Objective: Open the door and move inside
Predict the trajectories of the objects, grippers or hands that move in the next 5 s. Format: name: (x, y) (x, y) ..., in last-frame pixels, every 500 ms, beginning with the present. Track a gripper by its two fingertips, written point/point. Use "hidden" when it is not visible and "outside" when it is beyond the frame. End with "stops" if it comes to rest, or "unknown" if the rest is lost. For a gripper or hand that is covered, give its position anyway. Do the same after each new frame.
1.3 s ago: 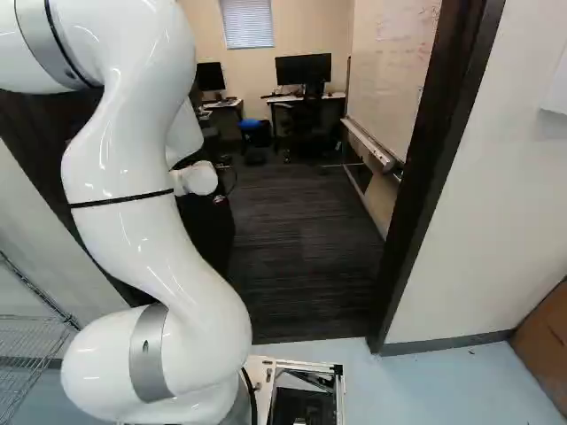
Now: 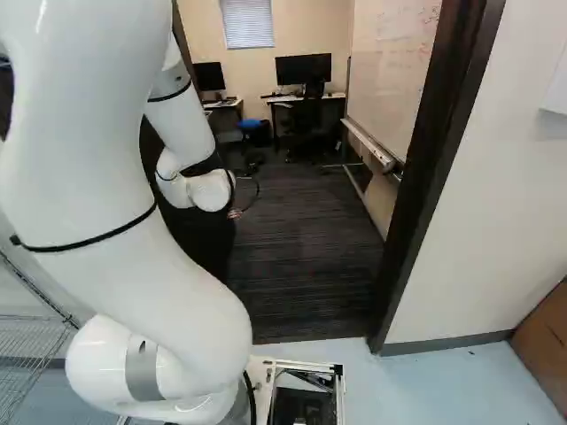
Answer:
black two-finger gripper: (163, 168)/(220, 165) (181, 182)/(245, 179) (200, 195)/(271, 193) (211, 203)/(286, 202) stops

